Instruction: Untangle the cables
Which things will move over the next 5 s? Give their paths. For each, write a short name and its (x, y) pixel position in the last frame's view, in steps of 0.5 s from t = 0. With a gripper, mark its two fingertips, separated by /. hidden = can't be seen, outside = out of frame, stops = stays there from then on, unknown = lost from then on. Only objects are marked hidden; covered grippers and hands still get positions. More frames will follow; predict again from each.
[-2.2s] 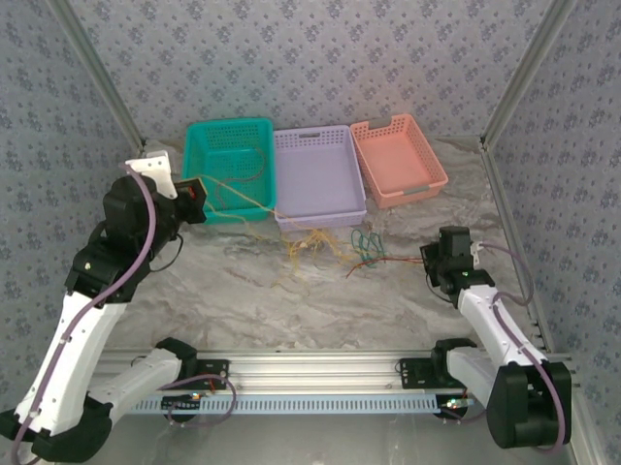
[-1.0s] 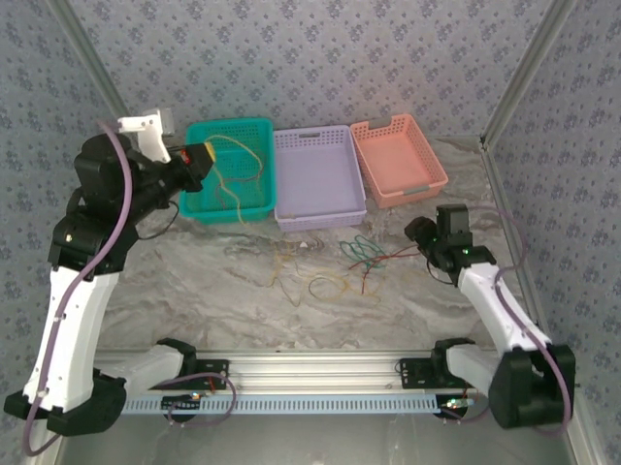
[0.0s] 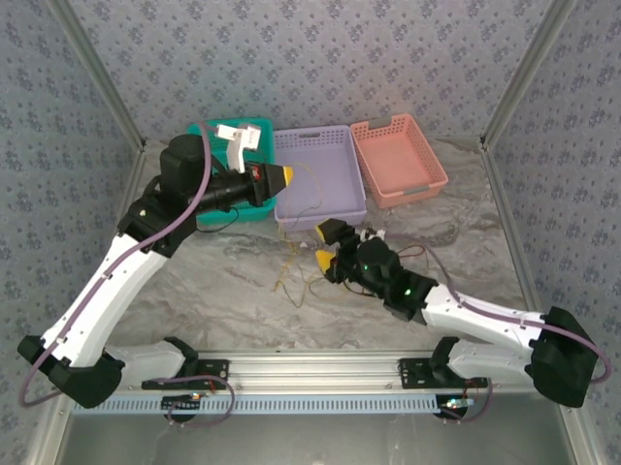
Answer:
yellow cable: (299, 208) (303, 208) (312, 205) (319, 201) (326, 197) (326, 190) (298, 174) (284, 172) (270, 170) (199, 157) (241, 165)
yellow cable: (308, 281) (308, 281) (308, 281) (316, 280) (324, 278) (329, 276) stops
robot's left gripper: (290, 171)/(290, 171) (296, 172)/(296, 172) (290, 175)/(290, 175) (326, 195)/(326, 195) (363, 203)/(363, 203) (308, 117)/(308, 117) (281, 103)/(281, 103) (276, 104)/(276, 104) (241, 98)/(241, 98) (180, 94)/(180, 94) (224, 106)/(224, 106)
robot's right gripper: (319, 225)/(319, 251) (313, 240)/(311, 259) (345, 217)/(344, 218) (437, 154)/(437, 154) (458, 195)/(458, 195) (410, 236)/(424, 249) (334, 259)/(354, 264) (313, 243)/(330, 241) (330, 239)/(331, 239) (364, 248)/(366, 249) (328, 223)/(347, 225)

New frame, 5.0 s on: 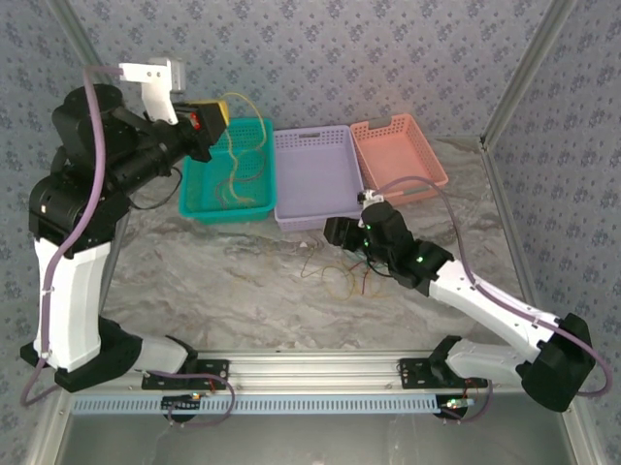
yellow cable: (241, 165) (271, 177) (270, 179) (273, 178) (276, 177) (278, 176) (278, 176) (278, 177) (280, 178) (282, 181) (284, 187)
robot's left gripper: (223, 106)/(223, 106) (253, 120)/(253, 120) (260, 121)/(260, 121) (266, 125)/(266, 125) (269, 127)/(269, 127) (270, 127)/(270, 127) (271, 127)/(271, 127) stops
robot's right gripper: (328, 223)/(347, 226) (288, 219)/(306, 213) (290, 222)/(303, 217) (288, 225)/(300, 217) (283, 228)/(291, 221) (286, 230)/(294, 223) (285, 236)/(294, 228) (267, 239)/(277, 226) (274, 241)/(284, 226) (302, 234)/(314, 222) (287, 214)/(298, 204)

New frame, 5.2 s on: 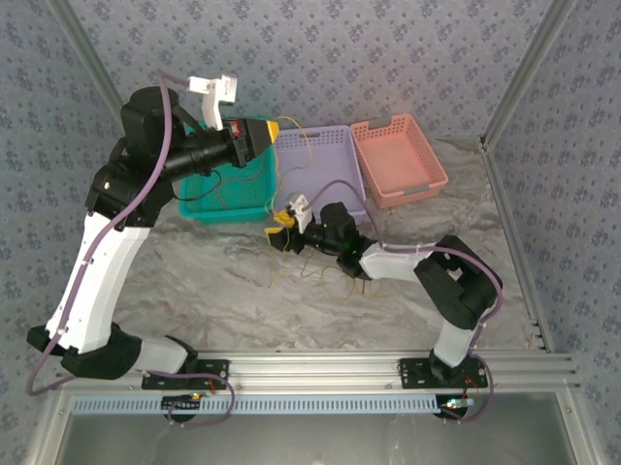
yellow cable: (285, 189) (286, 189) (289, 189) (301, 186) (318, 183) (340, 184) (352, 176) (364, 182) (370, 187) (361, 202) (353, 217)
robot's left gripper: (276, 127)/(276, 127) (279, 133)/(279, 133) (279, 134)/(279, 134) (275, 132)/(275, 132) (269, 142)/(281, 141) (266, 228)/(281, 227) (241, 259)/(259, 250) (260, 277)/(265, 255) (268, 279)/(269, 258) (270, 266)/(269, 258) (218, 243)/(218, 243)
robot's right gripper: (267, 229)/(276, 217) (259, 240)/(270, 226) (266, 226)/(269, 222) (294, 214)/(294, 213) (320, 195)/(321, 194) (333, 172)/(334, 172) (343, 141)/(344, 141) (349, 149)/(350, 150) (354, 156)/(355, 156) (356, 159)/(357, 159) (426, 131)/(426, 132)

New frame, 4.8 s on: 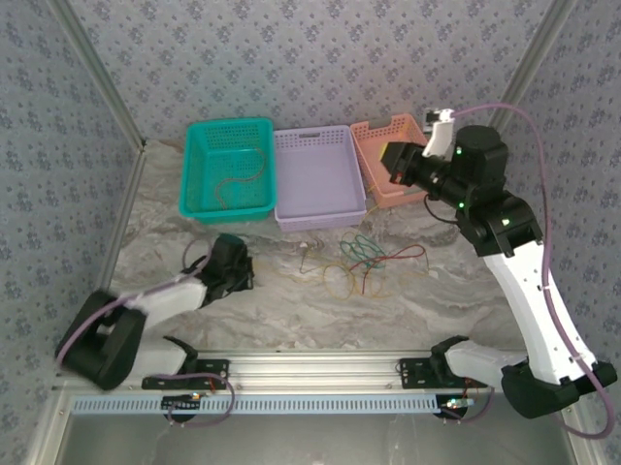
yellow cable: (349, 223) (357, 209) (322, 165) (321, 173) (327, 186) stops
robot's left gripper: (251, 264)/(251, 264) (175, 244)/(175, 244) (217, 161)/(217, 161) (291, 140)/(291, 140) (315, 175)/(315, 175) (295, 172)/(313, 159) (297, 188)/(315, 181) (299, 280)/(317, 277) (311, 281)/(327, 279) (319, 285)/(336, 283) (346, 275)/(364, 275)
robot's right gripper: (383, 147)/(384, 147) (461, 120)/(462, 120) (402, 90)/(403, 90) (343, 76)/(344, 76) (316, 134)/(316, 134) (318, 133)/(334, 138) (372, 165)/(384, 169) (393, 265)/(409, 269) (406, 276)/(421, 284) (401, 280)/(402, 280) (422, 243)/(422, 243)

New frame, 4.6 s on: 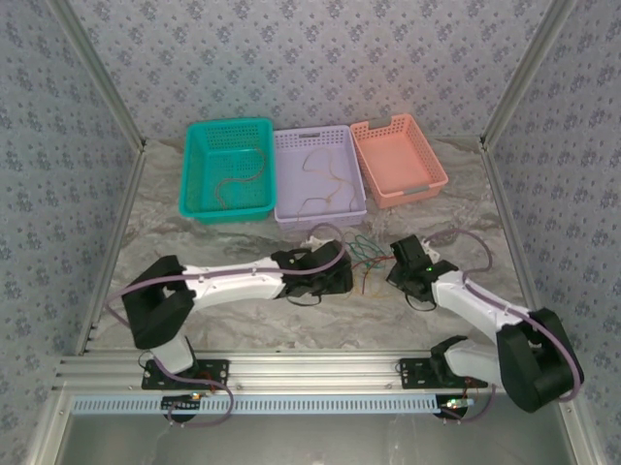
yellow cable: (327, 272) (333, 272) (350, 269) (344, 261) (343, 261) (349, 269) (348, 273) (348, 273) (319, 263) (281, 251) (255, 240)
yellow cable: (366, 285) (378, 278) (397, 238) (398, 214) (400, 212) (406, 220) (401, 234) (400, 235) (393, 225) (384, 212) (376, 209)
robot's left gripper: (327, 281)/(346, 280) (346, 276)/(363, 276) (341, 276)/(354, 276) (327, 279)/(327, 279) (236, 260)/(236, 260) (261, 260)/(271, 257) (305, 265)/(320, 262) (313, 261)/(323, 259) (280, 245)/(280, 245) (146, 231)/(146, 231) (135, 216)/(135, 216)
robot's right gripper: (403, 278)/(403, 279) (427, 228)/(428, 228) (461, 152)/(461, 153) (474, 131)/(474, 131) (476, 119)/(477, 120) (456, 123)/(456, 123) (451, 141)/(452, 141) (447, 146)/(448, 147) (459, 148)/(460, 148) (479, 154)/(480, 154) (485, 166)/(486, 167)

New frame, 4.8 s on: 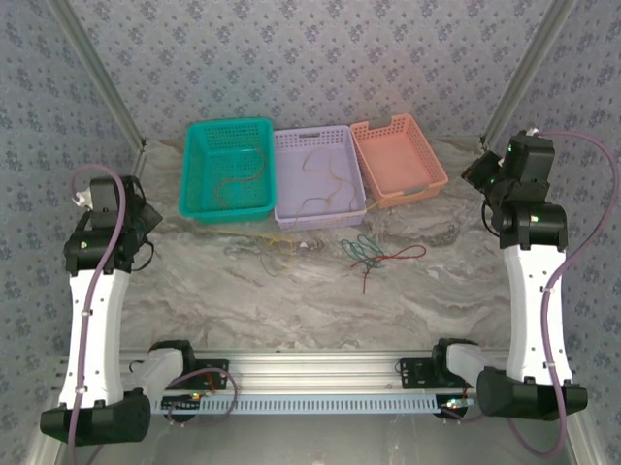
yellow cable: (259, 243) (248, 234) (237, 226) (191, 252) (183, 242) (263, 175) (250, 161) (255, 117) (244, 111) (259, 162) (274, 187)
yellow cable: (378, 204) (372, 217) (365, 229) (391, 251) (390, 252) (378, 247) (370, 266) stops
robot's left gripper: (136, 217)/(136, 217) (129, 212)/(129, 212) (101, 196)/(101, 196) (79, 209)/(79, 209) (150, 176)/(150, 176) (196, 89)/(196, 89) (221, 59)/(221, 59) outside outside (230, 75)/(230, 75) (274, 135)/(274, 135)
robot's right gripper: (483, 163)/(484, 164) (482, 167)/(483, 168) (460, 230)/(460, 230) (487, 231)/(487, 232) (449, 208)/(450, 209) (405, 164)/(405, 164) (381, 228)/(382, 228) (353, 227)/(370, 232) (299, 255)/(317, 248) (276, 177)/(301, 155) (275, 140)/(296, 127)

